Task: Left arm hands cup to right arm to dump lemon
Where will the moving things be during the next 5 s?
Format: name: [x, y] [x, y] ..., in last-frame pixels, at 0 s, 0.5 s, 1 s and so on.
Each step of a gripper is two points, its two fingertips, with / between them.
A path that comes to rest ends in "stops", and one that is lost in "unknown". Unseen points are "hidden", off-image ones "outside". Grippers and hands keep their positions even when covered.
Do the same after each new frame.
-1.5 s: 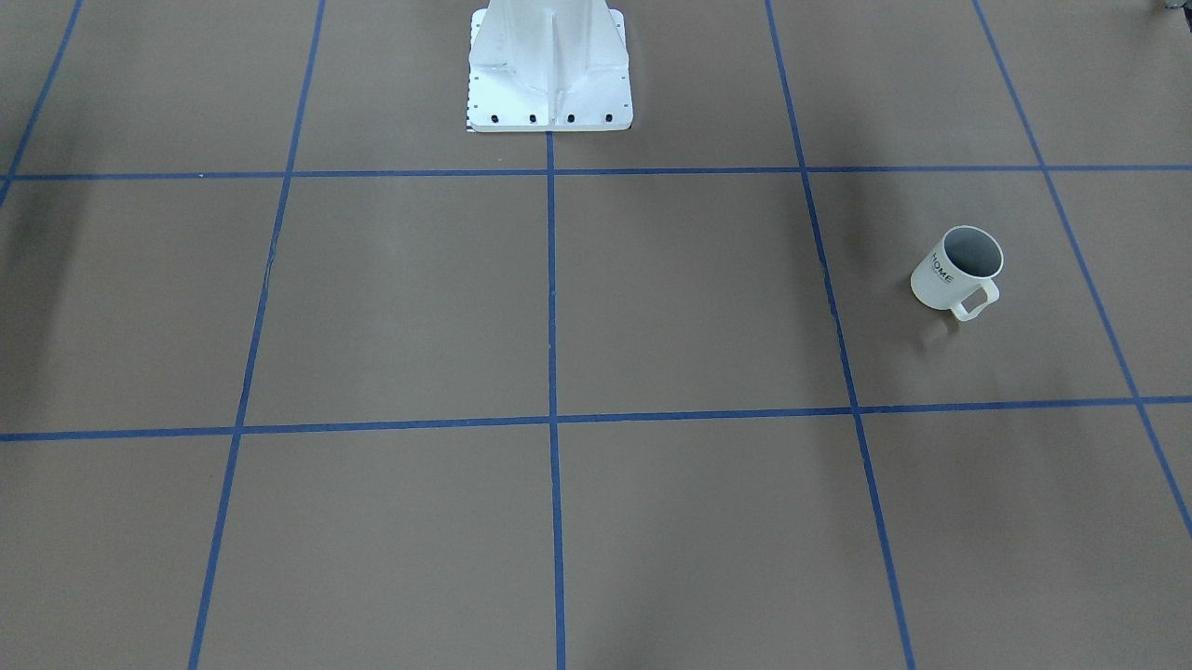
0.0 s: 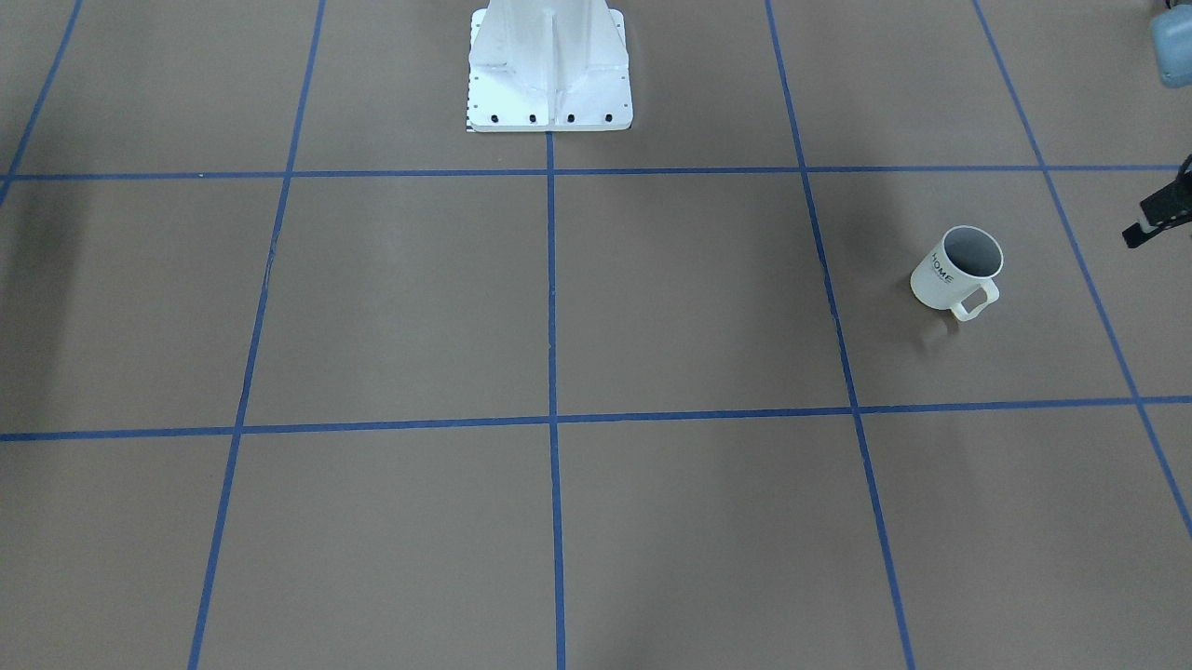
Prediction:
white mug: [956, 272] [956, 272] [956, 272] [956, 272] [956, 272] [946, 279] [930, 292] [914, 305] [876, 346] [819, 412] [736, 406]
yellow-green lemon: hidden hidden hidden hidden hidden hidden hidden hidden hidden [801, 421] [725, 406]
robot's left gripper: [1179, 247]/[1116, 245] [1088, 251]/[1031, 258] [1052, 245]/[996, 254] [1027, 242]/[971, 250] [1017, 245]/[963, 254] [990, 253]/[975, 255] [972, 251]/[970, 251] [950, 279]/[948, 280] [885, 327]/[883, 329] [837, 374]/[835, 377] [741, 375]/[740, 378]
robot's right gripper: outside outside outside outside outside outside outside outside [96, 361]/outside [335, 330]/[250, 380] [503, 271]/[437, 315]

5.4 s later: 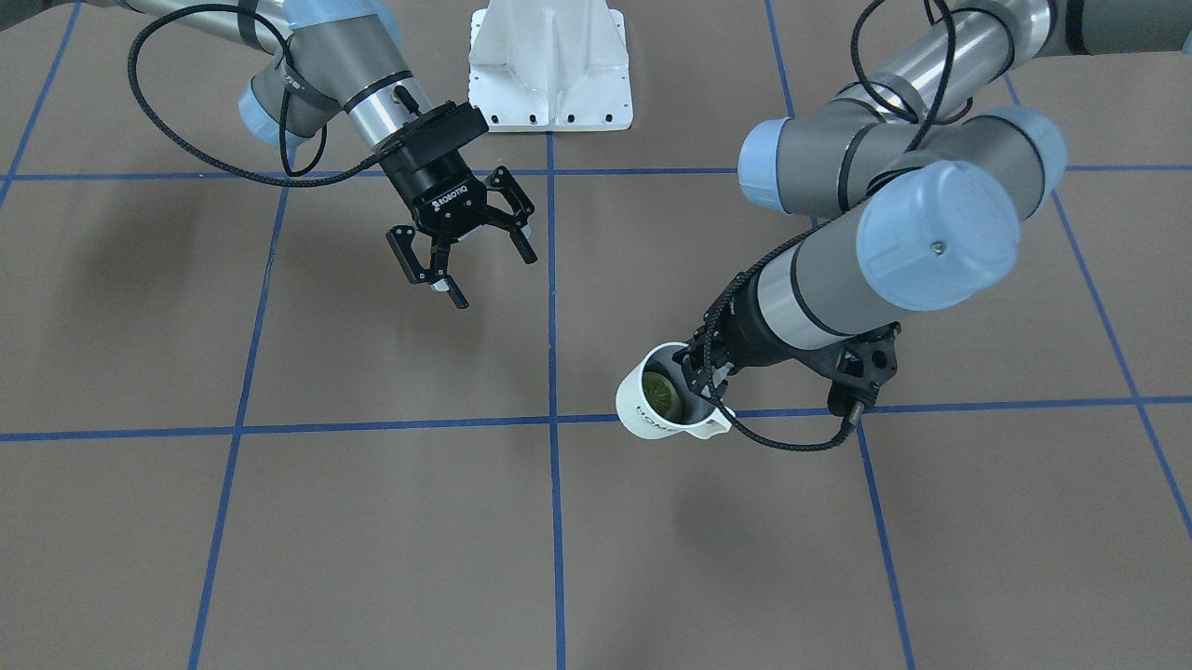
white mug: [667, 393] [600, 354] [538, 317] [527, 305] [519, 294] [512, 284] [507, 276] [511, 277] [497, 286] [430, 320] [364, 353]
yellow-green lemon: [658, 393] [592, 355] [530, 319] [519, 306] [511, 294] [505, 284] [500, 276] [504, 280] [491, 291] [431, 325] [371, 359]
robot's left gripper: [667, 350]/[665, 353] [589, 313]/[588, 315] [557, 286]/[556, 289] [547, 273]/[545, 275] [536, 260]/[534, 262] [529, 246]/[527, 248] [530, 244]/[528, 246] [533, 248]/[531, 250] [547, 244]/[522, 272] [603, 264]/[557, 325] [673, 327]/[628, 387]
robot's right gripper: [538, 263]/[475, 304] [541, 268]/[480, 308] [543, 268]/[481, 307] [541, 272]/[480, 310] [541, 273]/[480, 311] [541, 273]/[480, 311] [542, 272]/[481, 310] [543, 271]/[483, 308] [544, 273]/[489, 307] [531, 284]/[473, 318] [394, 360]/[321, 384]

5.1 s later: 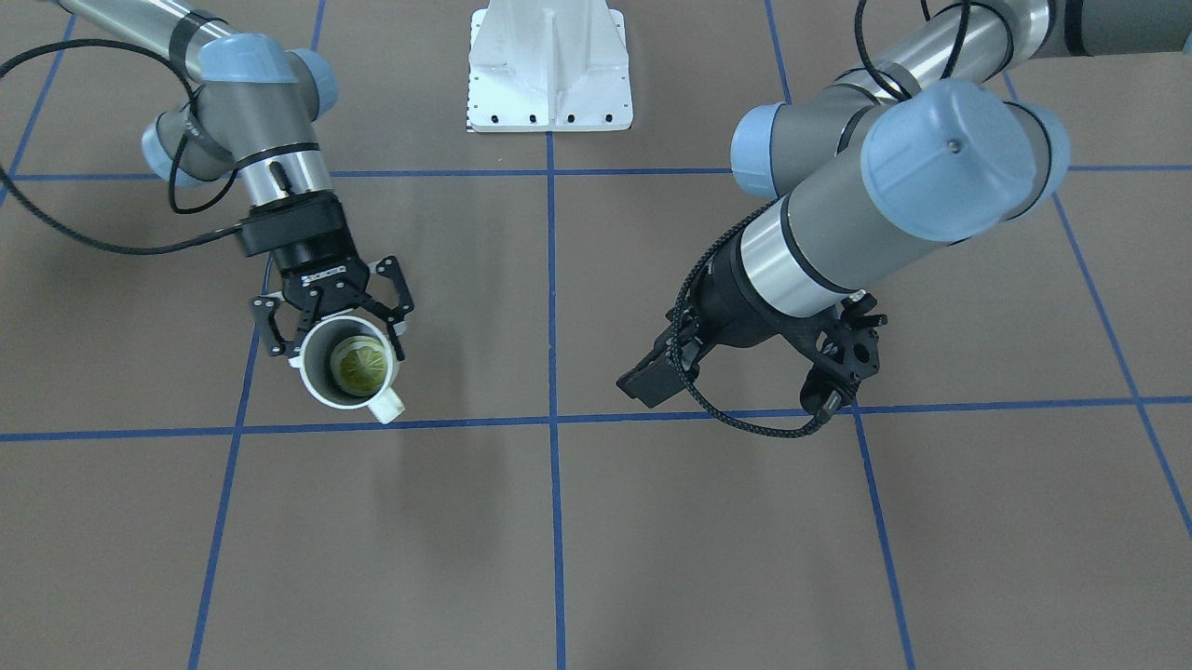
robot's left gripper: [686, 340]/[639, 399] [733, 375]/[684, 429] [743, 381]/[693, 433] [736, 378]/[684, 430] stops
robot's right gripper: [351, 373]/[276, 394] [82, 374]/[7, 394] outside outside outside outside outside outside outside outside outside

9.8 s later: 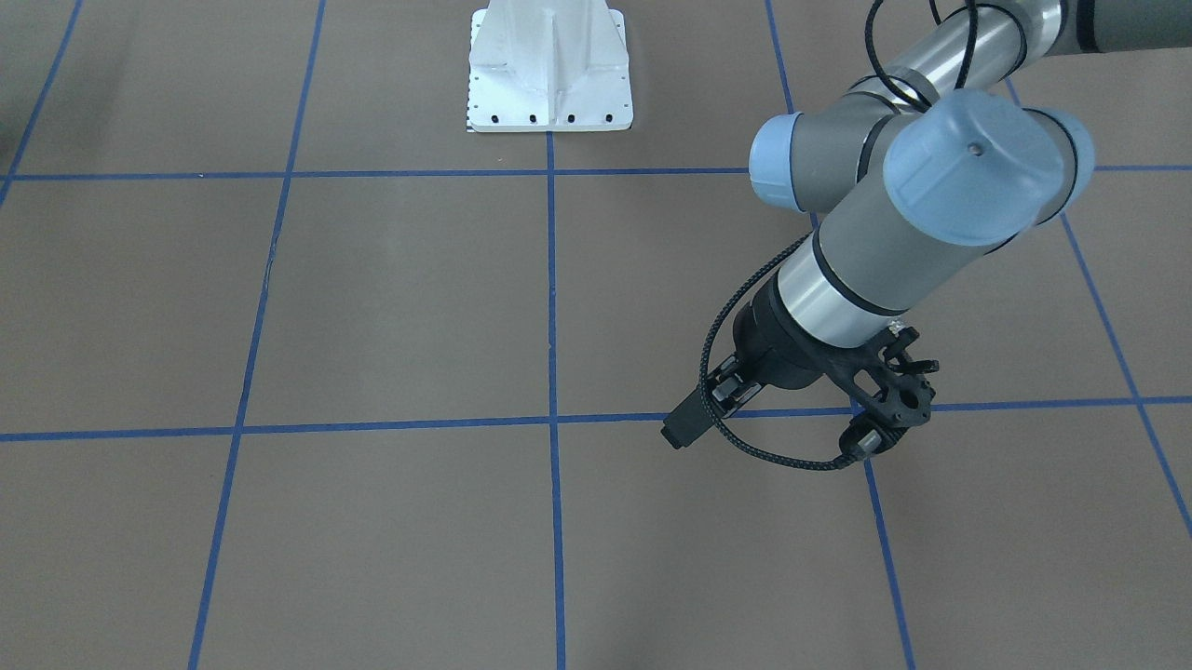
white mug: hidden hidden hidden hidden hidden hidden [339, 356] [369, 339] [402, 322] [416, 312] [423, 307]
robot's left gripper: [729, 391]/[671, 437] [731, 391]/[673, 438] [735, 393]/[676, 437] [742, 394]/[684, 437] [741, 394]/[683, 436] [706, 375]/[645, 412] [667, 343]/[602, 374] [596, 294]/[522, 313] [557, 276]/[480, 286] [541, 282]/[464, 290] [522, 287]/[446, 295]
robot's right gripper: outside outside outside outside outside [177, 425]/[75, 445] [367, 367]/[286, 379] [409, 348]/[332, 358] [432, 334]/[358, 343] [452, 319]/[382, 326] [455, 317]/[385, 323]

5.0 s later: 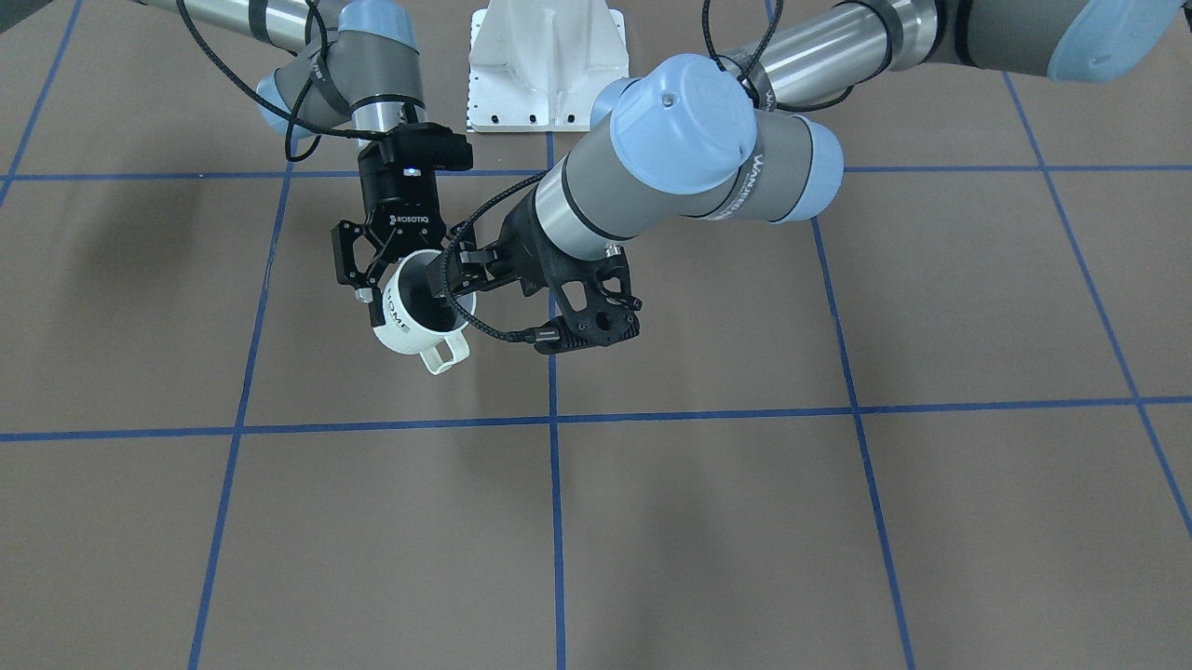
white mug: [423, 307] [423, 307] [423, 307] [422, 306] [421, 306] [432, 319] [450, 344] [508, 384] [633, 454] [762, 454] [893, 425]
robot's left gripper: [524, 287]/[447, 295] [502, 285]/[436, 291] [485, 287]/[440, 290] [477, 289]/[447, 291] [469, 289]/[455, 290] [464, 290]/[460, 291] [476, 306]/[473, 307] [538, 360]/[534, 361] [712, 445]/[709, 447] [958, 548]/[954, 549] [1086, 519]/[1081, 519]
robot's right gripper: [455, 317]/[385, 323] [455, 317]/[386, 323] [455, 317]/[385, 323] [455, 317]/[385, 323] [454, 317]/[385, 324] [458, 313]/[379, 320] [456, 314]/[377, 321] [454, 315]/[375, 322] [413, 354]/[329, 365] [253, 441]/[151, 465] [36, 473]/outside

